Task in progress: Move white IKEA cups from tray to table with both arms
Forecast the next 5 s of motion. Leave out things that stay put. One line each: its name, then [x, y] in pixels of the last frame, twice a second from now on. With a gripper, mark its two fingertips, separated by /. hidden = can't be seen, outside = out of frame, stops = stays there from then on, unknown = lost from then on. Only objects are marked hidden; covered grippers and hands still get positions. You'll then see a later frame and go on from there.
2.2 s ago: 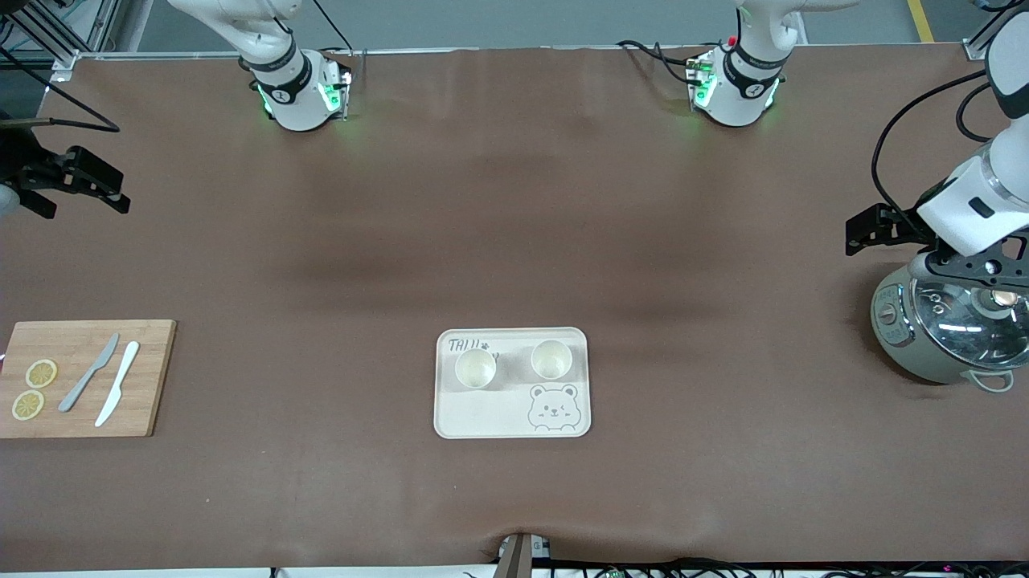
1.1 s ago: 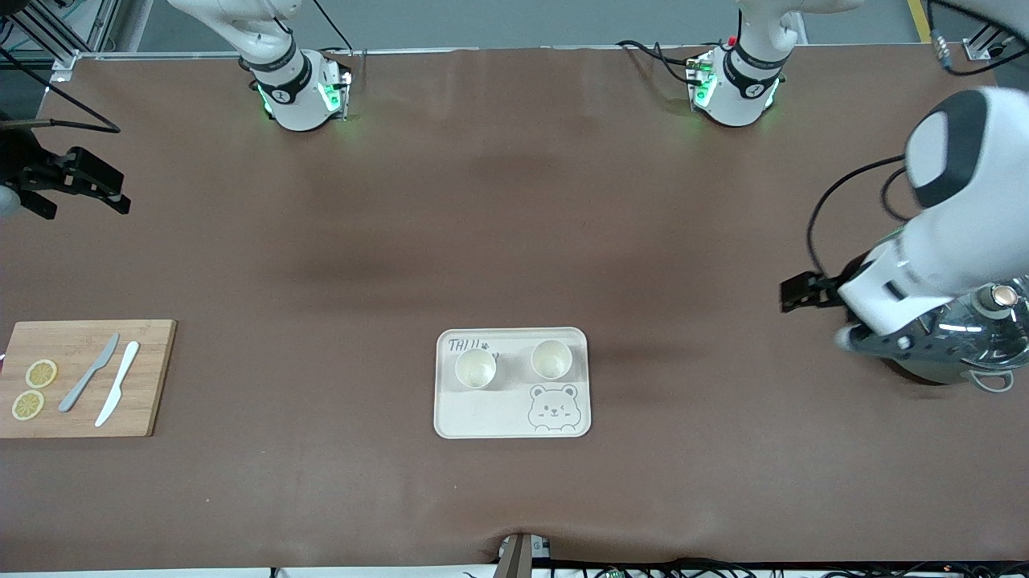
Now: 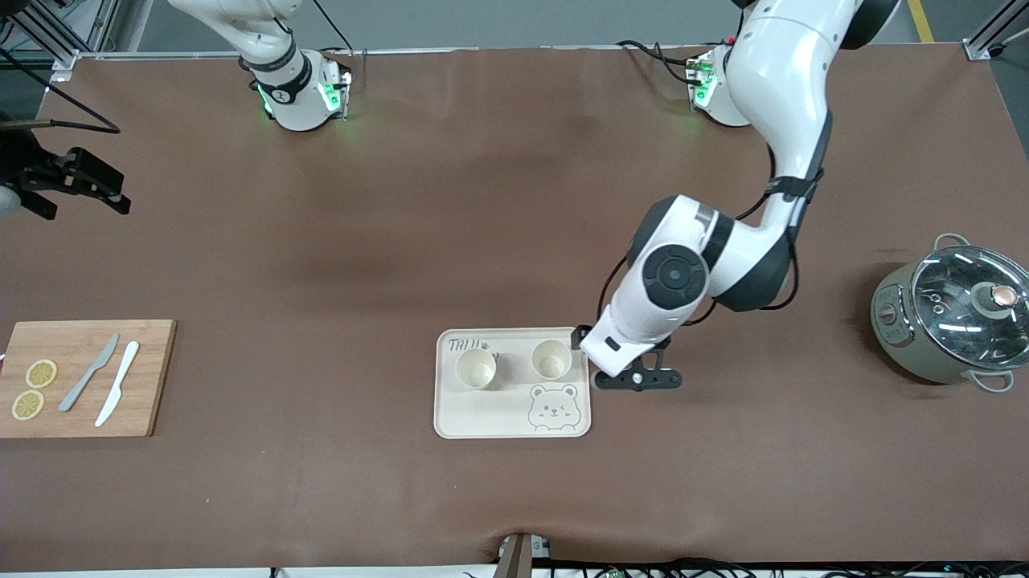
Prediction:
white cup: [551, 358] [551, 358] [551, 358] [551, 358] [552, 358] [575, 357] [671, 331] [793, 286] [825, 285] [802, 297] [779, 309]
robot's left gripper: [587, 348]/[636, 347] [561, 358]/[608, 357] [554, 360]/[599, 360] [547, 363]/[589, 361] [559, 365]/[575, 362] [568, 366]/[570, 366] [703, 332]/[705, 332] [828, 286]/[830, 287] [829, 301]/[831, 302] [797, 314]/[799, 314] [786, 320]/[787, 321]
robot's right gripper: [58, 214]/[126, 209] [58, 214]/[126, 209] [65, 218]/[132, 212] [75, 224]/[140, 219] [103, 231]/[166, 224] [234, 294]/[290, 297] [355, 347]/[405, 352] [388, 366]/[436, 371] [404, 368]/[450, 371] [419, 362]/[465, 363] [433, 363]/[478, 362]

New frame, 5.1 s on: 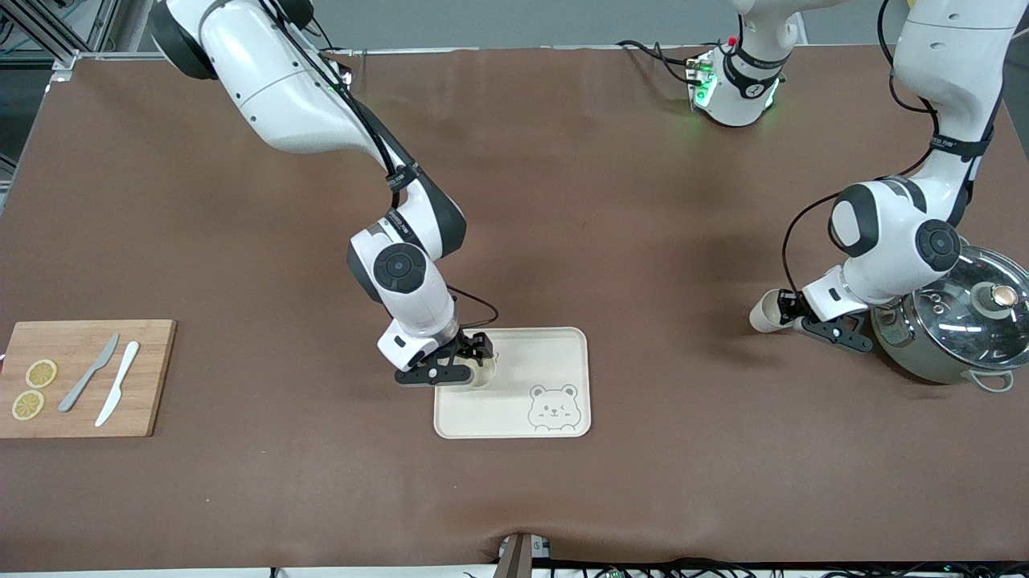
white cup: [476, 368] [476, 368] [476, 368] [476, 368] [475, 367] [473, 367] [468, 366] [429, 366] [297, 364] [220, 368] [225, 377]
robot's left gripper: [783, 321]/[785, 322] [779, 326]/[780, 326] [766, 327]/[772, 330] [744, 322]/[780, 334] [753, 301]/[796, 315] [755, 319]/[804, 329] [795, 342]/[849, 338] [904, 324]/[963, 319] [832, 298]/[895, 302] [816, 284]/[882, 286] [842, 284]/[911, 288]
robot's right gripper: [434, 365]/[478, 362] [429, 371]/[473, 367] [430, 375]/[474, 371] [431, 374]/[475, 370] [446, 375]/[462, 374] [457, 374]/[458, 373] [451, 371]/[452, 371] [415, 373]/[417, 373] [277, 374]/[279, 373] [173, 383]/[175, 381] [213, 391]/[215, 390]

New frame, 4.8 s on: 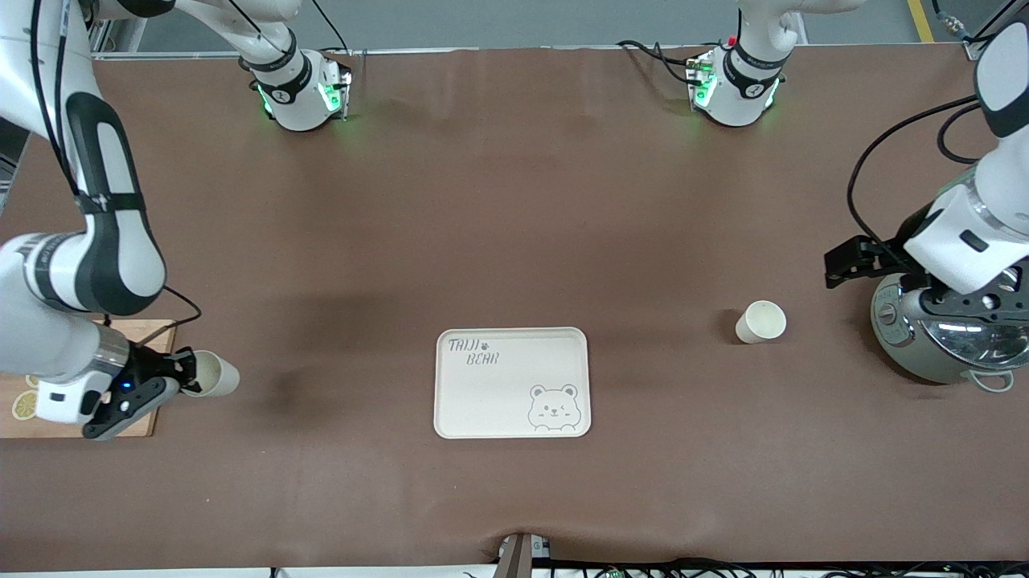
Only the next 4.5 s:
white cup: [212, 374] [238, 380] [246, 384] stops
robot's left gripper: [830, 283]/[899, 287] [844, 284]/[912, 287] [846, 285]/[913, 288] [844, 290]/[910, 293] [860, 291]/[928, 298] [876, 296]/[944, 307] [876, 295]/[944, 305] [862, 267]/[930, 276] [864, 251]/[932, 259] [866, 250]/[933, 258]
robot's right gripper: [194, 389]/[195, 388] [222, 394]/[223, 393] [232, 397]/[234, 396] [230, 401]/[239, 394] [188, 412]/[225, 386] [114, 355]/[159, 323] [49, 202]/[118, 194] [63, 197]/[126, 199] [34, 194]/[103, 193] [5, 185]/[77, 183]

